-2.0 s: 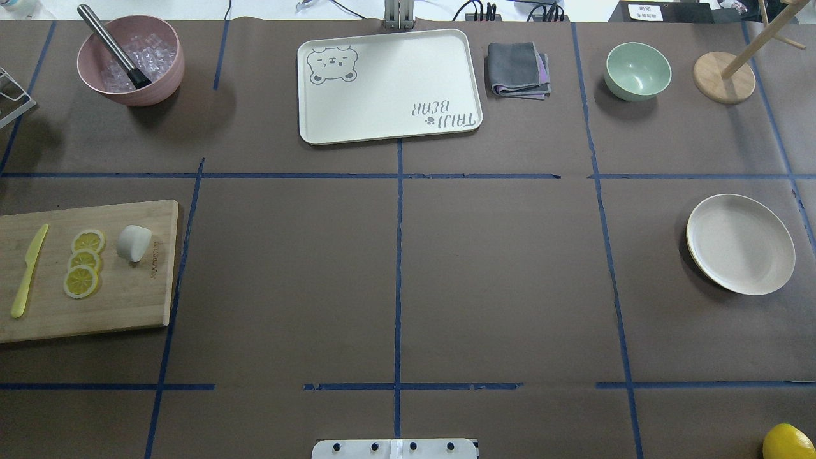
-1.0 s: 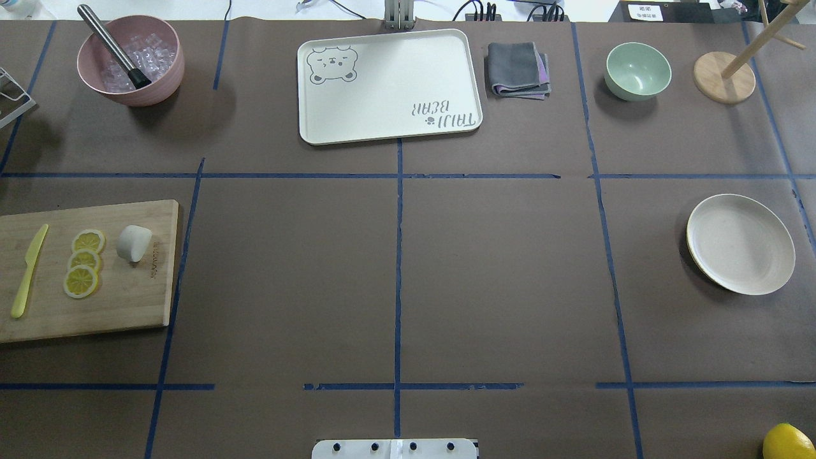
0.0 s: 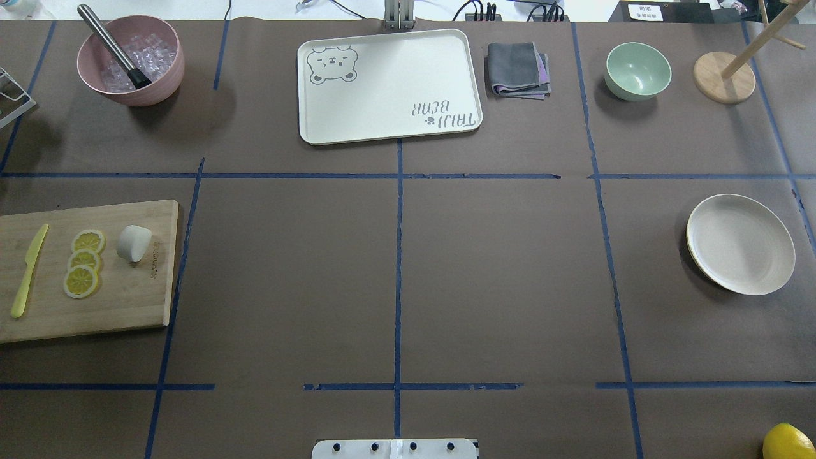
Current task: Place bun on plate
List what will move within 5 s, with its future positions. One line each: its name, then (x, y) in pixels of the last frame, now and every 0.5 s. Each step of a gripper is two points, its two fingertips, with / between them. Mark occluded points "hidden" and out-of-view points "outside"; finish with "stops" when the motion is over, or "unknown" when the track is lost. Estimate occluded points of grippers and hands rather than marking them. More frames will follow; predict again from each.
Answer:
round cream plate: (741, 244) (741, 244) (741, 244) (741, 244) (718, 240) (668, 232) (585, 218) (456, 235) (389, 255) (385, 265) (385, 265)
robot's left gripper: outside outside outside outside outside outside outside outside outside outside (44, 252)/(89, 256)
robot's right gripper: outside (798, 216)/outside (768, 231)/(811, 236) (763, 245)/(804, 249) (768, 250)/(789, 253) (756, 240)/(759, 240) (637, 222)/(639, 223) (495, 246)/(497, 247) (440, 266)/(442, 267) (436, 266)/(447, 270) (488, 220)/(534, 240)

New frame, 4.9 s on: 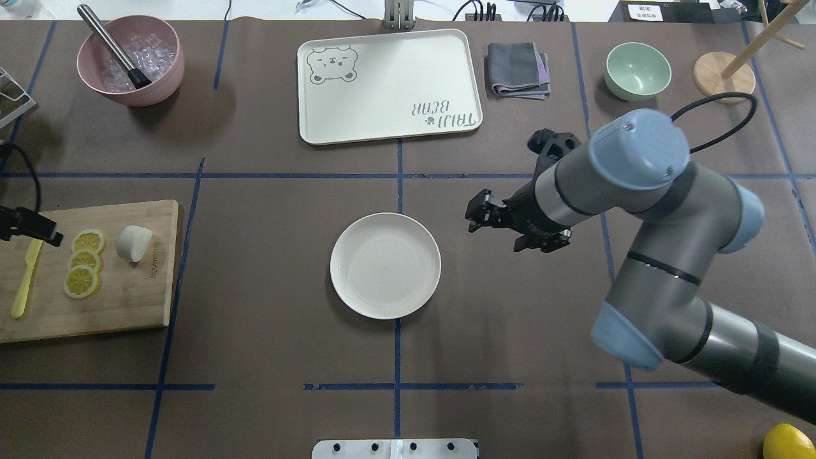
white bun: (134, 244) (134, 244) (134, 244) (134, 244) (132, 245) (159, 249) (236, 256) (314, 264) hidden hidden hidden
robot's left gripper: (20, 247)/(65, 251) (105, 252)/(149, 256) (122, 260)/(166, 264) (117, 254)/(160, 259) (120, 252)/(155, 256) (134, 253)/(150, 255) (178, 233)/(193, 233) (302, 253)/(319, 253) (368, 268)/(386, 269) (384, 271)/(402, 271) (386, 276)/(411, 277)
robot's right gripper: (473, 230)/(512, 247) (516, 217)/(563, 236) (520, 218)/(568, 237) (522, 219)/(570, 238) (523, 219)/(570, 238) (533, 210)/(580, 230) (611, 197)/(660, 214) (696, 198)/(748, 208) (708, 201)/(760, 210) stops

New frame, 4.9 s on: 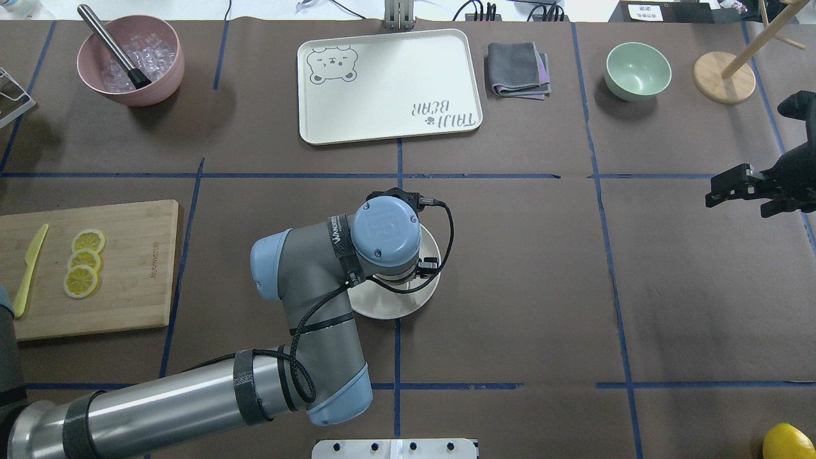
robot's left gripper: (388, 276)/(409, 277) (372, 270)/(419, 270) (291, 248)/(343, 250) (145, 231)/(195, 240) outside outside outside outside outside outside outside
robot's right gripper: (708, 203)/(760, 212) (709, 203)/(761, 212) (735, 194)/(786, 202) (801, 180)/outside outside outside outside outside outside outside outside

